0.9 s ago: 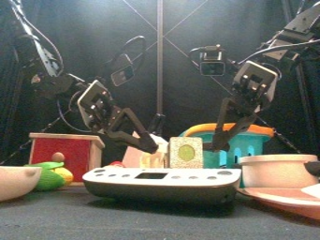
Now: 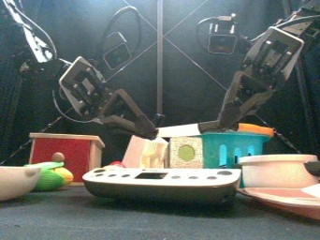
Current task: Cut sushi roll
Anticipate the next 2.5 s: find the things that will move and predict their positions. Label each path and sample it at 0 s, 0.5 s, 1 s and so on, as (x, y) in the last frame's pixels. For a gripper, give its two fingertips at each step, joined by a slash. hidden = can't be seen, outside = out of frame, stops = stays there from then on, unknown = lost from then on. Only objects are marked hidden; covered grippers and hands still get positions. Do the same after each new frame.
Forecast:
toy knife with white blade and black handle: (192, 129) (194, 136) (194, 145) (194, 159) (193, 161) (193, 162)
left gripper: (154, 138)/(158, 132) (153, 144)/(158, 137) (154, 152)/(158, 146) (154, 166)/(158, 159) (154, 168)/(158, 162) (154, 169)/(158, 163)
right gripper: (222, 130)/(226, 126) (222, 137)/(226, 134) (223, 147)/(227, 144) (224, 162)/(228, 159) (222, 164)/(226, 160) (222, 165)/(226, 161)

